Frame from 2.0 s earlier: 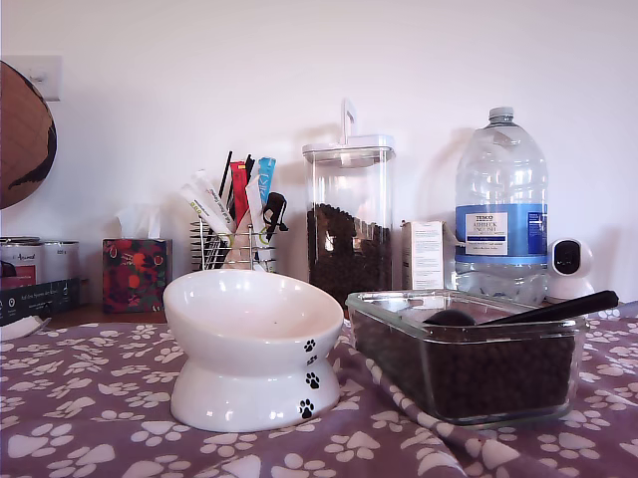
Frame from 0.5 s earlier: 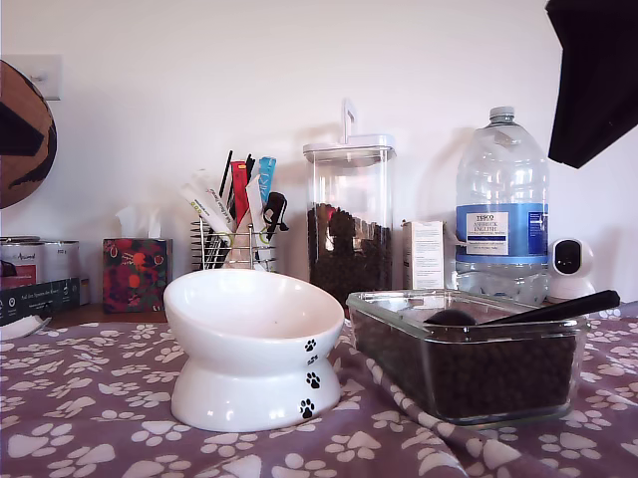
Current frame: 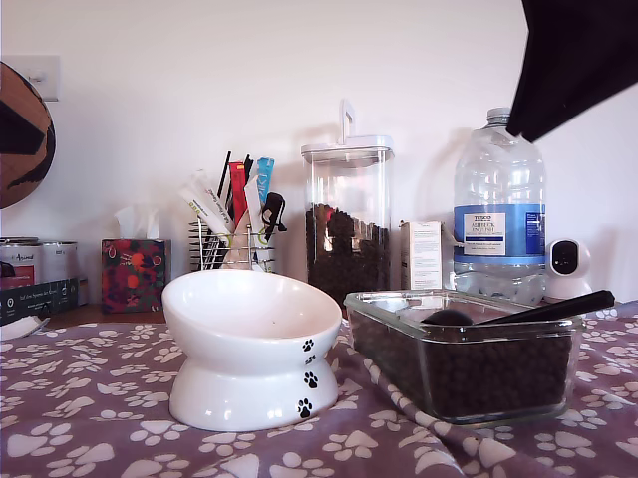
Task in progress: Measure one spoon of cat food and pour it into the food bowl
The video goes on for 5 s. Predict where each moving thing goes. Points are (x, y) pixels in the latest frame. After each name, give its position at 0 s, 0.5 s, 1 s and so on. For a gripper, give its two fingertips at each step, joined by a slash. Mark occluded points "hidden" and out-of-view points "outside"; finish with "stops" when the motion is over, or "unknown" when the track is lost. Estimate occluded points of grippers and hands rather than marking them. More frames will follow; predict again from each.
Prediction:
black measuring spoon: (512, 318) (512, 318) (512, 318) (512, 318) (509, 317) (504, 317) (506, 317) (507, 316) (504, 316) (501, 315) (498, 313)
right gripper: (530, 140)/(509, 131) (583, 154)/(563, 146) (599, 241)/(571, 235) (554, 299)/(539, 290) (538, 321)/(529, 310) (541, 318)/(533, 308) (546, 317)/(540, 308) (548, 315)/(544, 308) (542, 314)/(541, 309) (535, 313)/(537, 310) (524, 304)/(539, 311)

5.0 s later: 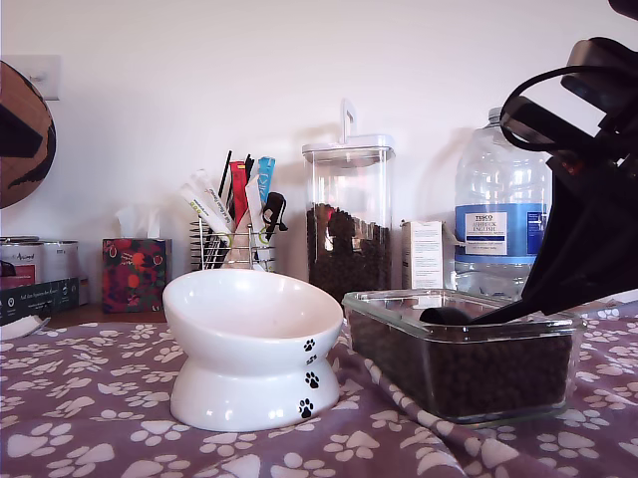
black measuring spoon: (498, 313) (495, 310) (495, 305) (495, 300) (494, 291) (484, 264) (442, 227) (396, 197) (368, 210) (355, 208) (332, 217)
portion of brown cat kibble: hidden hidden hidden hidden hidden hidden hidden (327, 225) (305, 232) (295, 230) (274, 241)
left gripper: (37, 154)/(42, 139) (37, 154)/(42, 139) (37, 155)/(42, 140) (37, 155)/(42, 140) (37, 156)/(42, 141) (36, 157)/(42, 142) (37, 157)/(43, 142) (43, 165)/(49, 150) (68, 211)/(75, 196) (80, 228)/(88, 213) (81, 229)/(89, 214)
right gripper: (524, 304)/(539, 311) (516, 294)/(537, 307) (517, 288)/(536, 301) (518, 283)/(534, 295) (518, 272)/(532, 283) (515, 238)/(527, 251) (476, 198)/(485, 212) (430, 168)/(439, 183) (399, 184)/(408, 199) (382, 185)/(394, 200) (357, 198)/(371, 210)

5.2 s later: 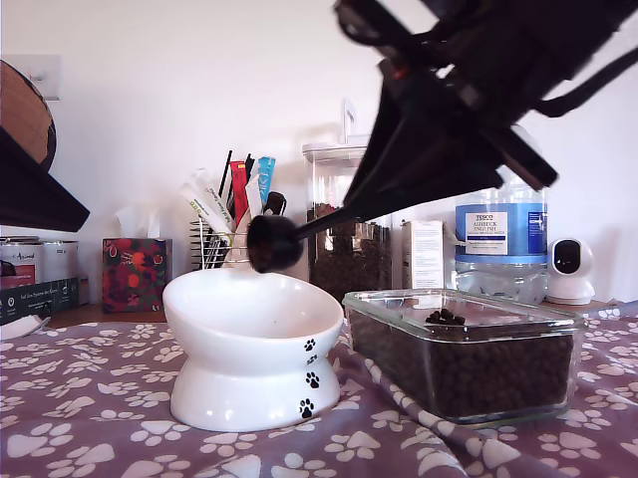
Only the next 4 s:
black measuring spoon: (321, 224) (327, 233) (318, 222) (425, 248) (457, 281) (465, 302) (477, 317) stops
portion of brown cat kibble: (263, 248) (266, 328) (272, 336) stops
left gripper: (81, 229)/(89, 214) (80, 230)/(88, 215) (80, 230)/(88, 215) (78, 234)/(86, 219) (77, 235)/(85, 220) (74, 190)/(80, 177) (62, 134)/(66, 124) (22, 147)/(26, 137) outside
right gripper: (346, 205)/(360, 217) (357, 219)/(367, 218) (352, 209)/(355, 204) (459, 230)/(463, 224) (486, 269)/(490, 262) (482, 224)/(482, 218) (498, 146)/(493, 140) (604, 104)/(600, 96) (632, 79)/(627, 70)

